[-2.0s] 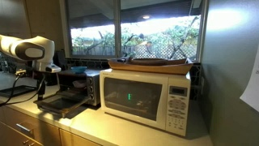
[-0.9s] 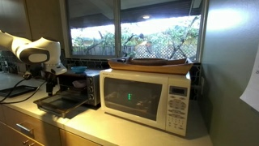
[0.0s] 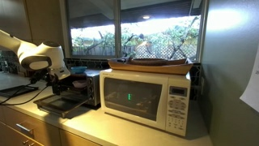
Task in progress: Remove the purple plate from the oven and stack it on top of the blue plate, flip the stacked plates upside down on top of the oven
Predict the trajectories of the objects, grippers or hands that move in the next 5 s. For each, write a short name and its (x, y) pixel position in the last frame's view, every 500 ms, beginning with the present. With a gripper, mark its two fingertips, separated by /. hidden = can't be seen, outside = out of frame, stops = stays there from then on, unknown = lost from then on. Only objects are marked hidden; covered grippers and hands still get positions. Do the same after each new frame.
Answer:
purple plate: (80, 84) (80, 84) (80, 84) (80, 84) (80, 84) (78, 83) (71, 81) (65, 73) (68, 65) (74, 62) (78, 65)
gripper: (59, 95)/(62, 86) (68, 92)/(73, 82) (71, 92)/(75, 82) (74, 91)/(77, 84) (77, 89)/(77, 88) (77, 89)/(77, 88) (71, 89)/(71, 88) (64, 79)/(64, 79) (67, 66)/(67, 66) (76, 66)/(76, 65) (81, 67)/(81, 66)

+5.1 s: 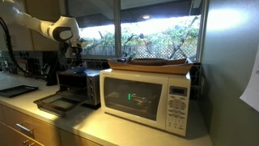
purple plate: (80, 66) (80, 66) (80, 66) (80, 66) (81, 65) (80, 66) (80, 67) (80, 68) (80, 67) (79, 64) (77, 60)
blue plate: (79, 70) (79, 70) (79, 70) (80, 69) (81, 69) (80, 69) (80, 69) (80, 70) (80, 69) (79, 66) (78, 62)
gripper: (82, 67)/(81, 65) (83, 69)/(82, 64) (82, 70)/(81, 65) (81, 69)/(81, 66) (82, 67)/(82, 67) (80, 67)/(80, 67) (80, 67)/(80, 67) (82, 69)/(82, 65) (82, 71)/(82, 70) (79, 68)/(79, 68) (76, 57)/(76, 57)

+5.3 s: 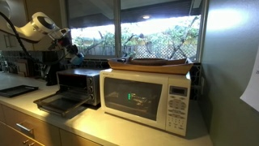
purple plate: (76, 58) (79, 59) (80, 59) (78, 56) (77, 55) (77, 56) (78, 60) (78, 65) (78, 67) stops
blue plate: (77, 60) (80, 60) (81, 60) (79, 56) (78, 54) (78, 56) (78, 60) (79, 64) (79, 67) stops
gripper: (81, 57)/(80, 57) (85, 58)/(84, 58) (85, 54)/(85, 54) (85, 52)/(85, 52) (81, 46)/(80, 46) (81, 47)/(81, 48) (79, 56)/(78, 57) (80, 56)/(80, 57) (79, 59)/(79, 60) (78, 59)/(78, 60) (77, 59)/(77, 63)

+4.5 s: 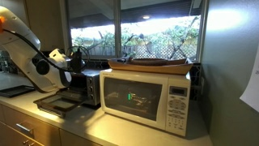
gripper: (78, 59)/(78, 60) (77, 59)/(77, 64) (77, 59)/(77, 66) (77, 59)/(77, 70) (79, 59)/(77, 70) (80, 59)/(79, 67) (80, 59)/(80, 61) (79, 54)/(79, 54) (81, 50)/(80, 51) (78, 59)/(77, 59) (79, 59)/(79, 59)

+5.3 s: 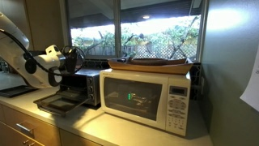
purple plate: (76, 64) (77, 66) (78, 67) (78, 68) (79, 69) (79, 70) stops
blue plate: (76, 63) (78, 65) (78, 66) (79, 67) (79, 68) (79, 69) stops
gripper: (78, 55)/(78, 56) (79, 59)/(78, 60) (80, 61)/(79, 63) (81, 63)/(79, 71) (82, 62)/(79, 72) (83, 63)/(79, 73) (84, 64)/(78, 73) (85, 62)/(77, 70) (85, 58)/(74, 64) (80, 52)/(69, 56) (75, 49)/(64, 51)

